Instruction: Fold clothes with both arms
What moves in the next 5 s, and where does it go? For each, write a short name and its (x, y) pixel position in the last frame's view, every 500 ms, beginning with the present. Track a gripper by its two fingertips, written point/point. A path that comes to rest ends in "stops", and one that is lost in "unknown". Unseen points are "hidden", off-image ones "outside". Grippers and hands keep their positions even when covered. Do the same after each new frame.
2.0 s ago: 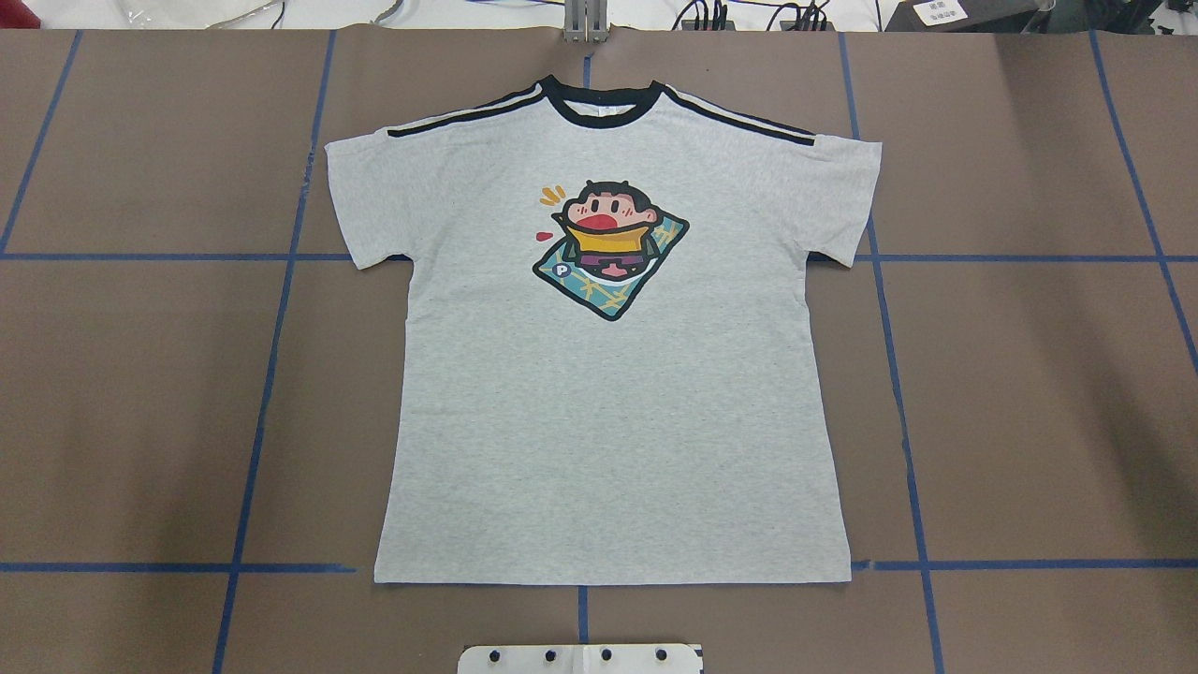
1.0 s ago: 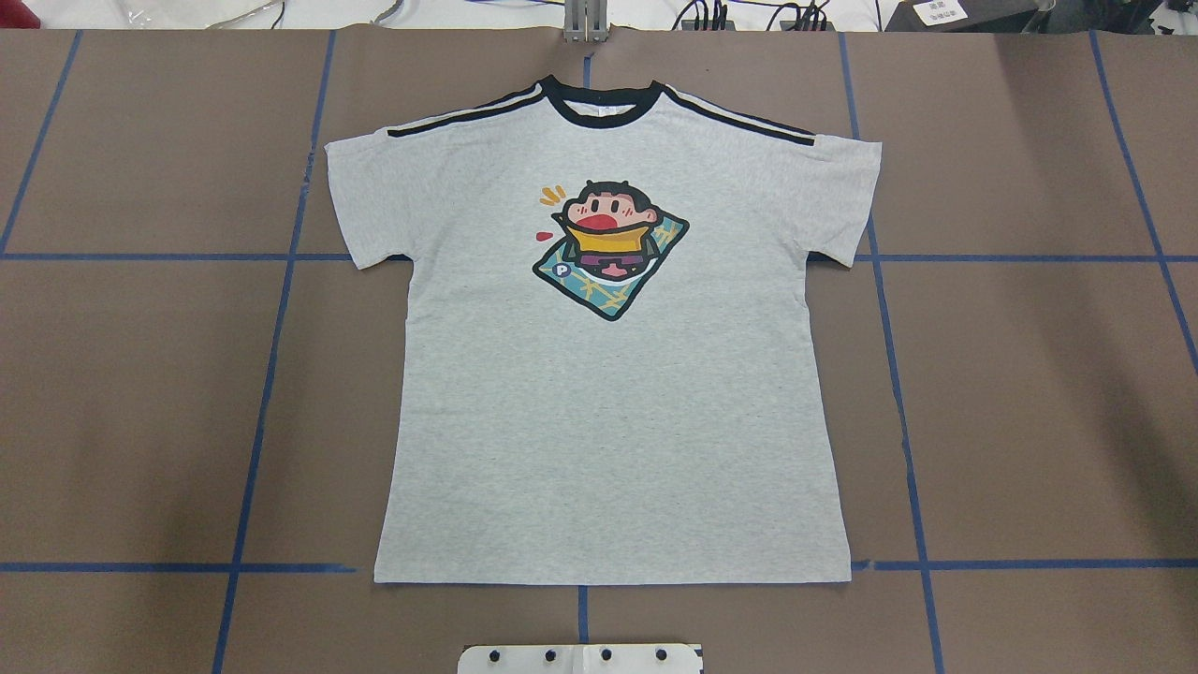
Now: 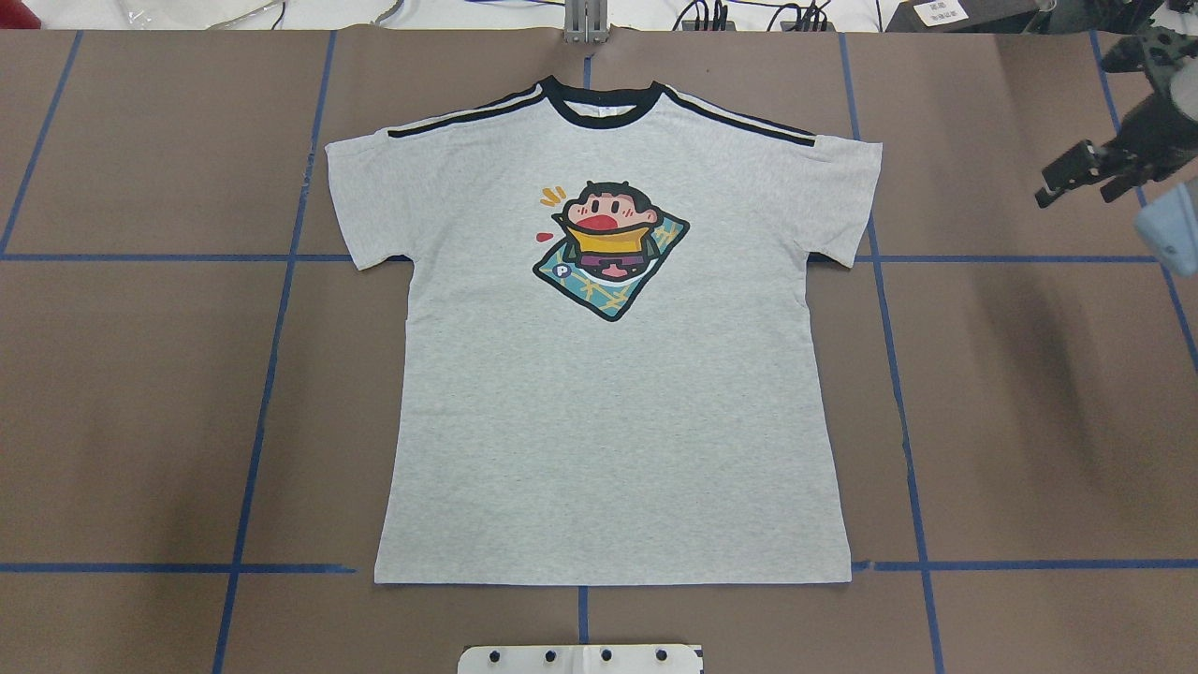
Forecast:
robot's right gripper: (1045, 206)/(1106, 200) (921, 152)/(981, 155) (855, 128)/(911, 140) (843, 135)/(895, 146) (850, 141)/(888, 150) (856, 140)/(857, 141) (786, 131)/(787, 132) (716, 138)/(716, 138) (711, 122)/(712, 122) (691, 104)/(711, 110) (685, 92)/(744, 114)

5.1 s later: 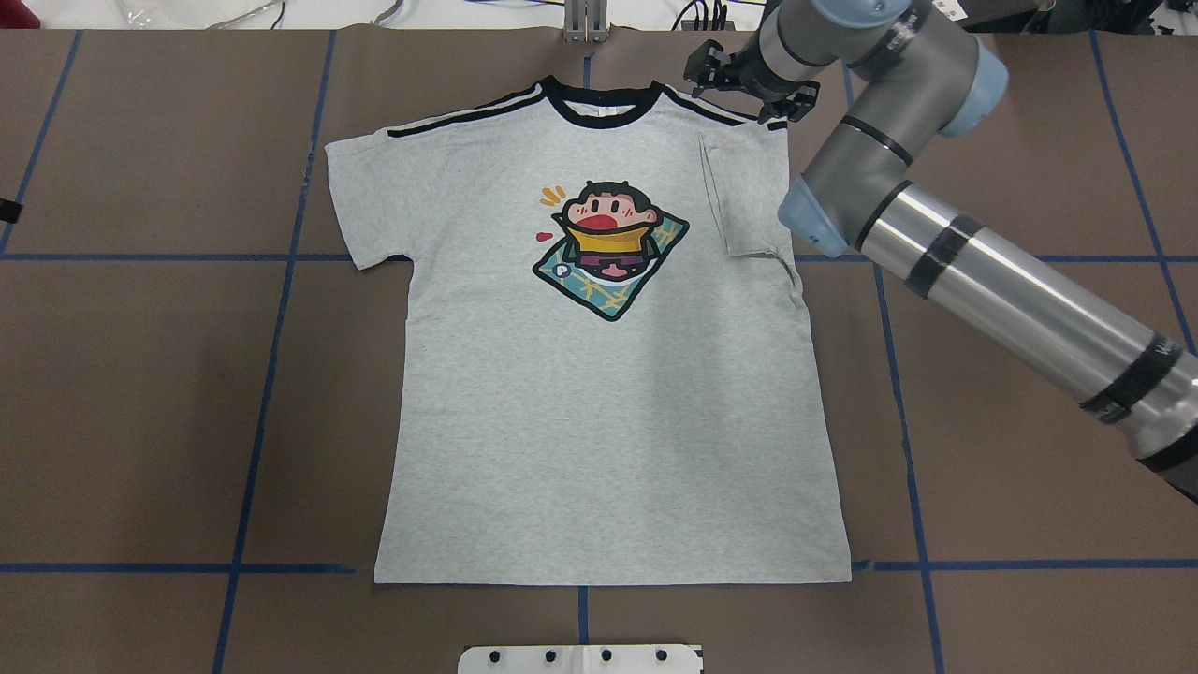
robot's left gripper: outside/(11, 213) (142, 170)/(200, 175) (240, 150)/(294, 149) (299, 141)/(348, 137) (330, 156)/(362, 154) (332, 158)/(355, 156) (325, 152)/(349, 151) (336, 151)/(336, 151) (364, 129)/(364, 129) (489, 148)/(490, 148) (511, 144)/(511, 144)
robot's right gripper: (699, 94)/(759, 117) (824, 141)/(884, 166) (943, 215)/(1004, 240) (968, 235)/(1029, 261) (969, 241)/(1030, 262) (973, 243)/(1034, 263) (974, 242)/(1035, 262) (976, 241)/(1038, 262) (982, 235)/(1044, 256) (989, 229)/(1051, 251) (988, 225)/(1050, 247)

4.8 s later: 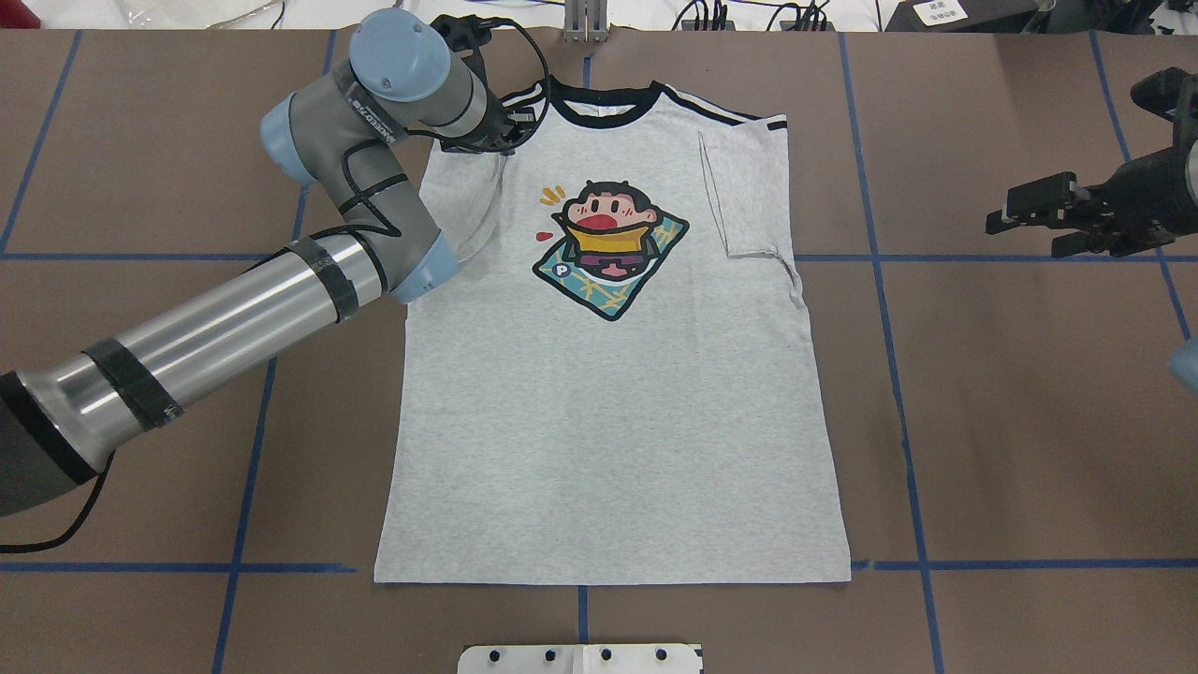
robot's left gripper: (510, 150)/(510, 150) (511, 137)/(512, 137) (499, 134)/(526, 127) (464, 180)/(508, 166) (445, 269)/(499, 249) (431, 295)/(488, 271) (432, 295)/(488, 270) (431, 295)/(488, 270) (432, 295)/(489, 270) (432, 295)/(489, 270) (445, 315)/(503, 286)
robot's right gripper: (989, 227)/(1051, 249) (987, 223)/(1049, 245) (980, 221)/(1041, 244) (896, 267)/(957, 299) (811, 374)/(876, 414) (795, 453)/(853, 505) (810, 521)/(863, 572) (816, 558)/(865, 604) (829, 570)/(862, 601) (830, 573)/(856, 598) (839, 583)/(839, 583)

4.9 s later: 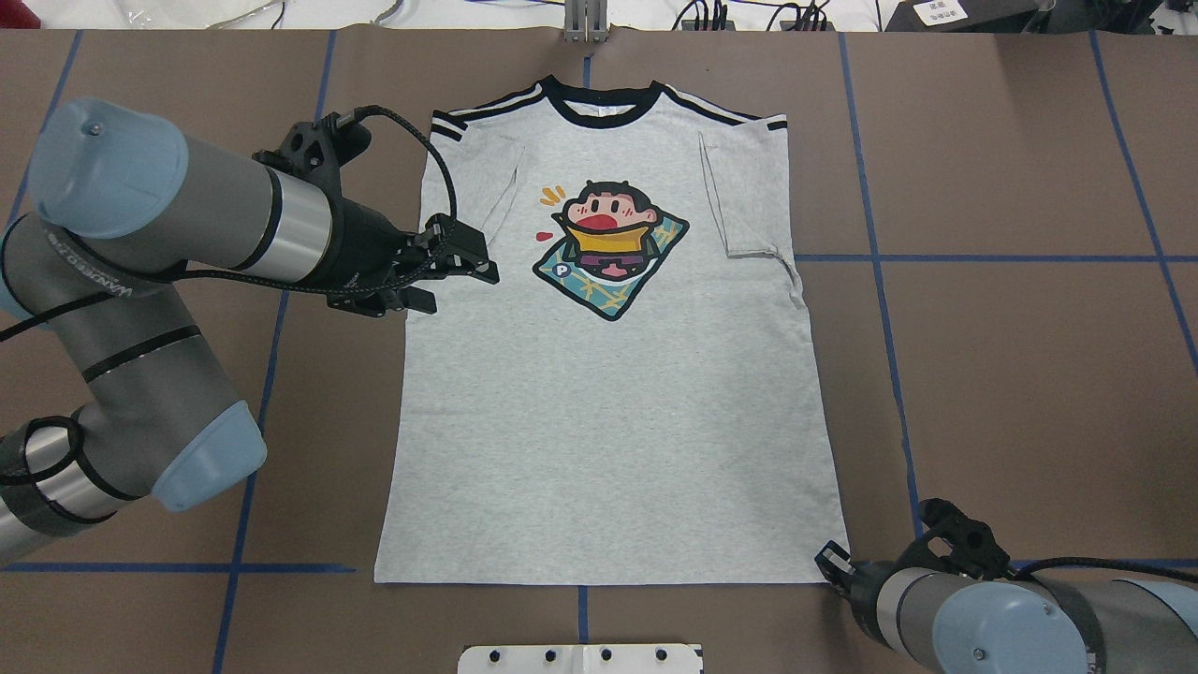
grey printed T-shirt: (608, 343) (608, 343) (608, 343) (608, 343) (608, 343) (608, 343) (608, 343) (607, 351) (606, 368) (603, 384) (603, 359)
robot's left gripper: (441, 307)/(499, 280) (440, 461)/(499, 429) (372, 571)/(434, 538) (350, 592)/(406, 561) (355, 591)/(401, 566) (361, 592)/(401, 570) (380, 582)/(387, 579) (392, 578)/(392, 578) (389, 589)/(390, 589) (372, 629)/(372, 629) (383, 535)/(383, 535)
robot's right gripper: (839, 584)/(839, 584) (837, 581)/(837, 581) (838, 576)/(838, 576) (840, 562)/(840, 562) (842, 560)/(842, 560) (842, 560)/(842, 560) (843, 559)/(843, 559) (841, 559)/(841, 559) (837, 590)/(837, 590) (845, 621)/(845, 621) (871, 501)/(871, 501)

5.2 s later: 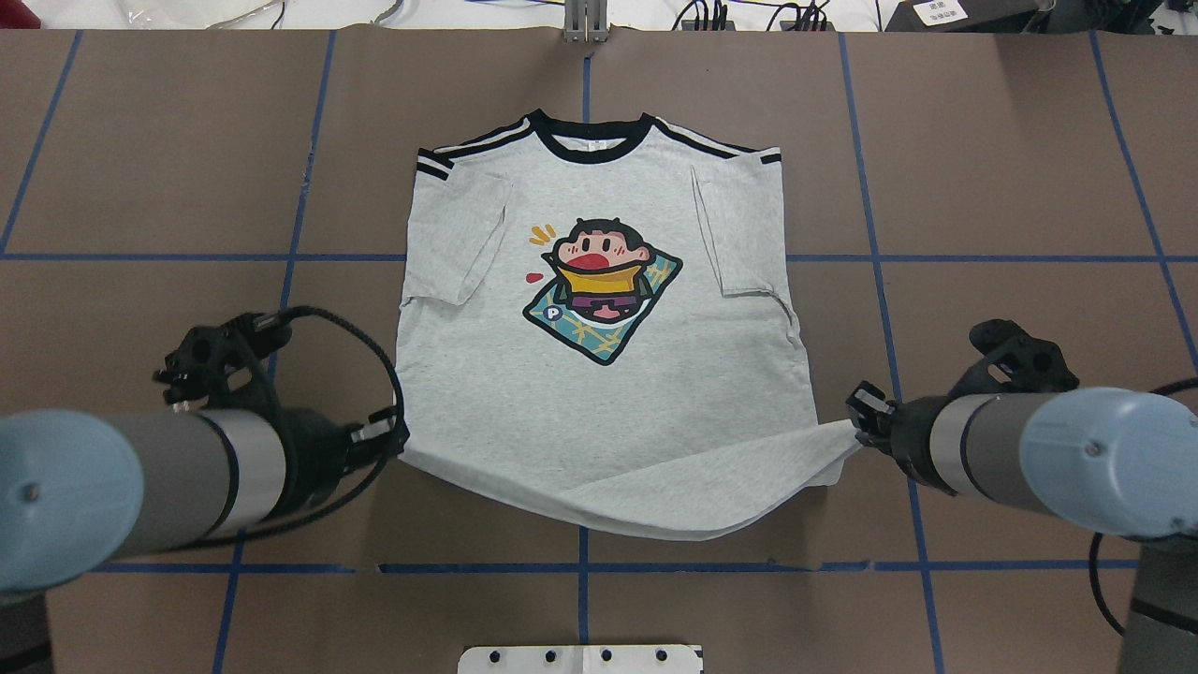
grey printed T-shirt: (603, 339) (602, 303) (601, 268) (599, 253) stops
robot's left gripper: (396, 438)/(397, 438) (403, 260)/(404, 259) (388, 200)/(388, 199) (397, 165)/(397, 165) (399, 161)/(399, 161) (387, 145)/(397, 141) (369, 118)/(386, 111) (373, 138)/(393, 129) (380, 149)/(400, 140) stops
robot's right gripper: (862, 431)/(862, 431) (842, 281)/(842, 281) (821, 190)/(821, 190) (796, 157)/(796, 157) (796, 147)/(796, 147) (779, 130)/(795, 139) (787, 154)/(818, 175) (775, 242)/(810, 271) (773, 295)/(808, 327) (782, 322)/(817, 357) (793, 333)/(826, 366)

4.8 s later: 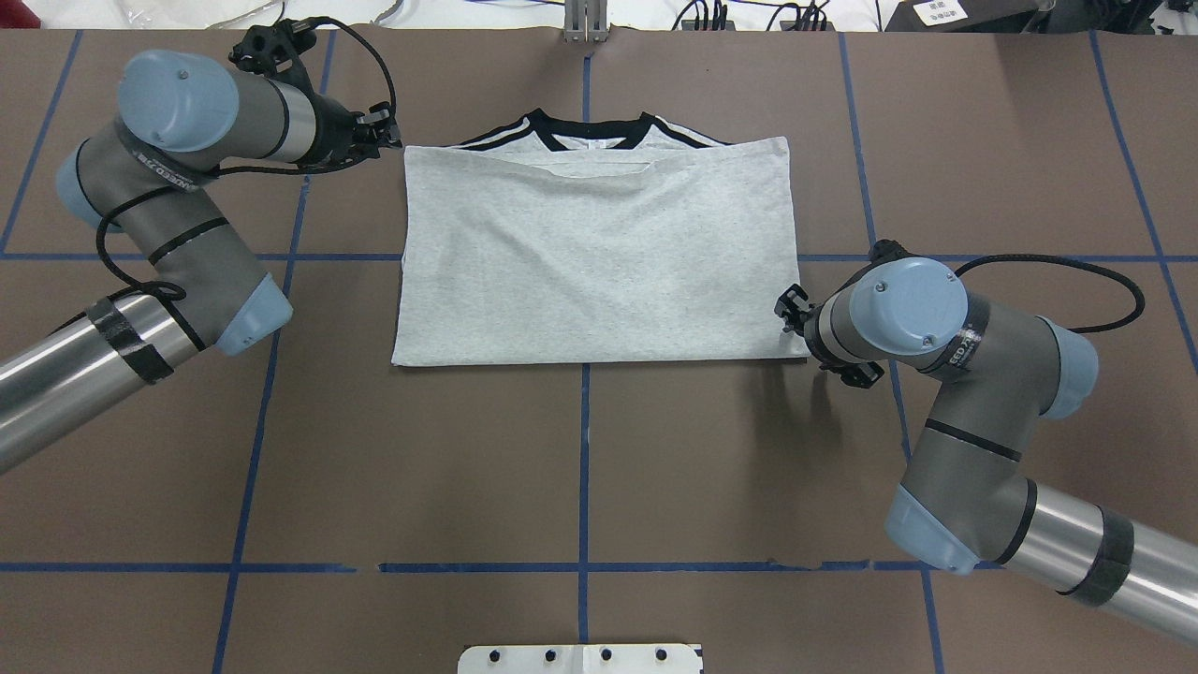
grey printed T-shirt: (599, 249) (599, 249) (606, 256) (621, 275) (671, 399) (695, 470) (700, 487) stops
robot's left gripper: (379, 151)/(399, 142) (379, 150)/(399, 142) (376, 152)/(397, 143) (377, 152)/(398, 143) (379, 170)/(400, 161) (374, 216)/(400, 203) (414, 348)/(453, 325) (438, 447)/(498, 417) (434, 466)/(497, 437) (433, 460)/(485, 436) (443, 452)/(472, 439)
robot's right gripper: (790, 329)/(825, 363) (793, 340)/(815, 365) (797, 351)/(797, 351) (823, 393)/(824, 394) (814, 609)/(815, 609) outside (785, 557)/(855, 614) (809, 305)/(871, 361) (833, 254)/(896, 306) (825, 249)/(887, 301) (818, 248)/(880, 299)

